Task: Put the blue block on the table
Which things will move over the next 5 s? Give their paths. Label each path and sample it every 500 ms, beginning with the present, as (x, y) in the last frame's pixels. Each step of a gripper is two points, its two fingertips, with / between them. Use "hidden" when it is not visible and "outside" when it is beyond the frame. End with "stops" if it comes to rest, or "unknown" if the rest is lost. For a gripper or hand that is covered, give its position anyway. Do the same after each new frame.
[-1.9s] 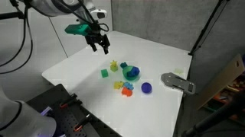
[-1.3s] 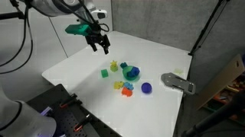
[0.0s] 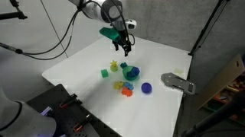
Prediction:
blue block: (135, 71) (135, 71) (135, 71) (135, 71) (135, 71) (135, 71) (135, 71) (135, 71) (136, 69) (130, 64) (121, 58)
gripper: (126, 56)/(117, 51) (133, 63)/(126, 56) (135, 65)/(130, 59) (135, 69)/(130, 63) (137, 70)/(132, 64) (136, 71)/(132, 65) (136, 72)/(131, 66) (136, 71)/(133, 68) (137, 70)/(134, 67) (137, 59)/(134, 57) (127, 52)/(123, 50)

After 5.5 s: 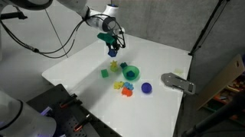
blue block: (113, 53) (108, 56) (105, 59) (103, 62) (101, 67) (101, 69) (101, 69) (101, 68) (102, 68) stops
gripper: (115, 53)/(110, 51) (108, 58)/(104, 56) (108, 59)/(104, 56) (106, 63)/(101, 60) (103, 67)/(99, 64) (104, 70)/(99, 67) (104, 69)/(100, 66) (104, 69)/(100, 66) (105, 69)/(101, 66) stops

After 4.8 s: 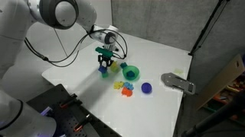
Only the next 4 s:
blue block: (103, 69) (103, 70) (102, 70) (102, 71) (107, 77) stops
gripper: (106, 69)/(101, 67) (106, 70)/(101, 68) (105, 70)/(100, 68) (106, 72)/(100, 69) (111, 68)/(102, 65) (114, 60)/(106, 57) (117, 56)/(109, 53) (114, 55)/(105, 51) (115, 44)/(105, 40)

